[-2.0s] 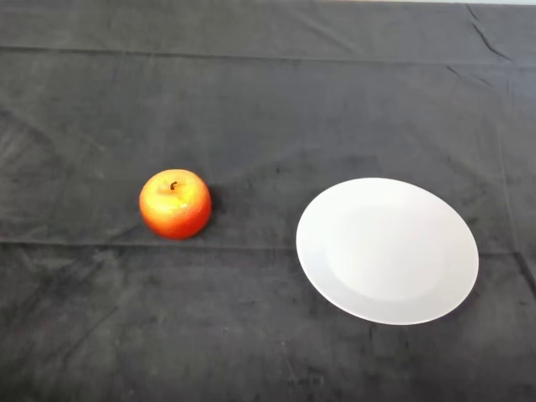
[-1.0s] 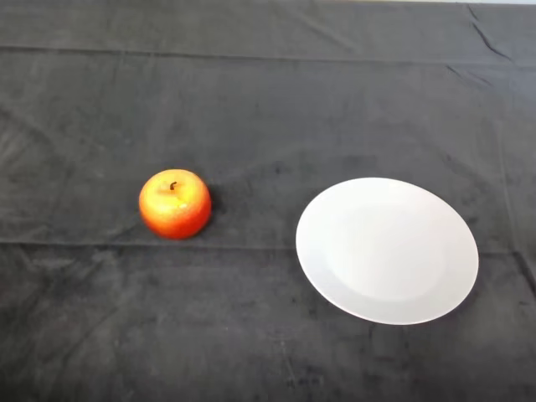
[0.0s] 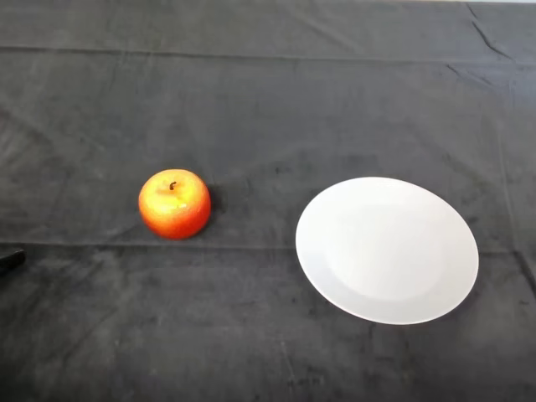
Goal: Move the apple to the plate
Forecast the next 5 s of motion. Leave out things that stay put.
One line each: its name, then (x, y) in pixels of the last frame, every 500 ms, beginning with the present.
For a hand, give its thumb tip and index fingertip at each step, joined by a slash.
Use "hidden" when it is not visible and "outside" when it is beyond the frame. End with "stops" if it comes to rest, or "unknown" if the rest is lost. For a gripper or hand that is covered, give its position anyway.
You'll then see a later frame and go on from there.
red-yellow apple: (174, 204) (174, 204) (174, 204) (174, 204) (174, 204) (174, 204) (183, 208) (190, 184) (228, 138) (307, 178) (349, 216)
black robot hand: (23, 255)/(0, 168) (64, 248)/(0, 147) (102, 250)/(0, 138) (148, 255)/(59, 137) (174, 261)/(100, 134) (203, 261)/(143, 128) (209, 247)/(201, 171) (215, 228)/(212, 151) (250, 188)/(252, 100) (313, 229)/(343, 147) (343, 267)/(393, 193)

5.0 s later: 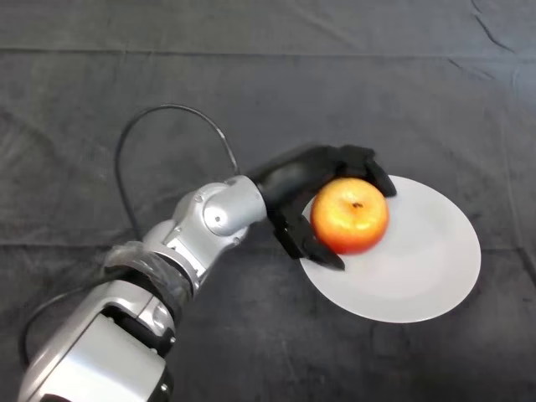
red-yellow apple: (349, 216) (362, 245) (353, 240) stops
black robot hand: (343, 267)/(393, 193) (348, 294)/(408, 229) (343, 296)/(417, 170) (306, 280)/(374, 137) (265, 233)/(300, 75) (218, 204)/(215, 32) (179, 240)/(148, 85) (137, 232)/(62, 95) (74, 201)/(0, 96) outside outside

